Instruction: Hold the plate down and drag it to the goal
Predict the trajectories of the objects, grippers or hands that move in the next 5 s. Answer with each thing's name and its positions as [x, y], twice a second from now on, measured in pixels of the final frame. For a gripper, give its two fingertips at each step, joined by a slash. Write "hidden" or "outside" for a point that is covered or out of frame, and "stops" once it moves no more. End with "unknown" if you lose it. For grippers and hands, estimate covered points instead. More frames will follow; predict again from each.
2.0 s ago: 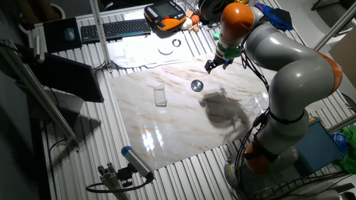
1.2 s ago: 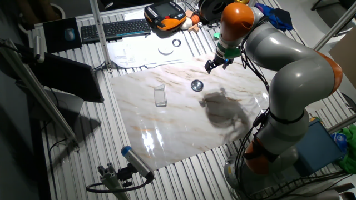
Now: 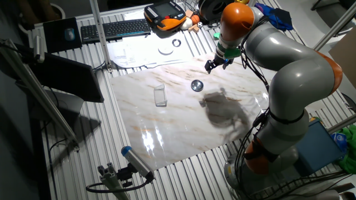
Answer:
gripper: [208, 73]/[222, 69] [211, 73]/[219, 71] [214, 73]/[216, 72] [215, 72]/[215, 72] [215, 72]/[215, 72] [215, 72]/[215, 72] [215, 72]/[215, 72] [216, 72]/[216, 72] [214, 72]/[214, 72] [211, 74]/[211, 74] [207, 79]/[207, 79]

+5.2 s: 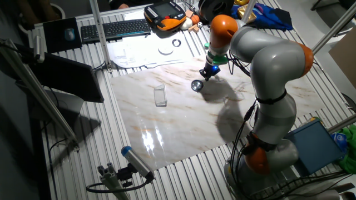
gripper: [206, 80]/[206, 80] [204, 81]/[204, 81] [204, 81]/[204, 81] [200, 82]/[200, 82] [195, 83]/[195, 83] [194, 84]/[194, 84] [194, 85]/[194, 85] stops

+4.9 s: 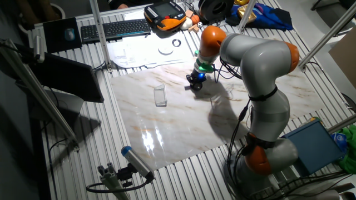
small round metal plate: [196, 86] [195, 86] [193, 87] [191, 88] [191, 88] [190, 88] [190, 88] [190, 88] [189, 89] [186, 90] [183, 90]
gripper: [192, 87]/[192, 87] [190, 87]/[190, 87] [189, 89]/[189, 89] [187, 90]/[187, 90] [186, 91]/[186, 91] [186, 90]/[186, 90] [187, 90]/[187, 90] [187, 90]/[187, 90] [185, 91]/[185, 91] [181, 92]/[181, 92] [178, 92]/[178, 92]

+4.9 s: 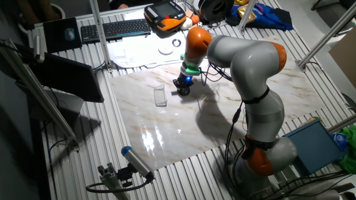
small round metal plate: [184, 90] [182, 91] [182, 91] [181, 91] [180, 92] [179, 92] [177, 94] [175, 95] stops
gripper: [180, 92]/[180, 92] [177, 93]/[177, 93] [178, 92]/[178, 92] [177, 92]/[177, 92] [176, 93]/[176, 93] [175, 94]/[175, 94] [173, 96]/[173, 96] [172, 97]/[172, 97] [170, 98]/[170, 98] [169, 98]/[169, 98] [175, 93]/[175, 93]

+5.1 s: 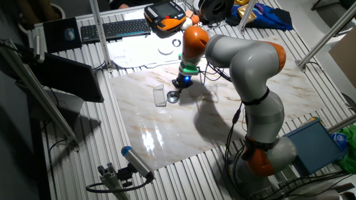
small round metal plate: [173, 97] [173, 97] [173, 97] [172, 97] [169, 97] [167, 98] [166, 98] [164, 98] [163, 98] stops
gripper: [178, 92]/[178, 92] [182, 93]/[182, 93] [181, 95]/[181, 95] [180, 96]/[180, 96] [177, 97]/[177, 97] [175, 98]/[175, 98] [174, 98]/[174, 98] [173, 99]/[173, 99] [172, 99]/[172, 99] stops

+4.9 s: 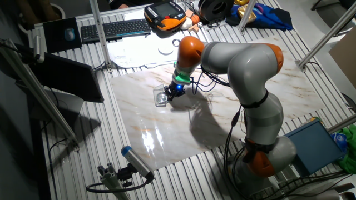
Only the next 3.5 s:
gripper: [171, 100]/[171, 100] [169, 99]/[169, 99] [169, 99]/[169, 99] [169, 99]/[169, 99] [169, 99]/[169, 99] [175, 95]/[175, 95] [182, 93]/[182, 93] [186, 95]/[186, 95]

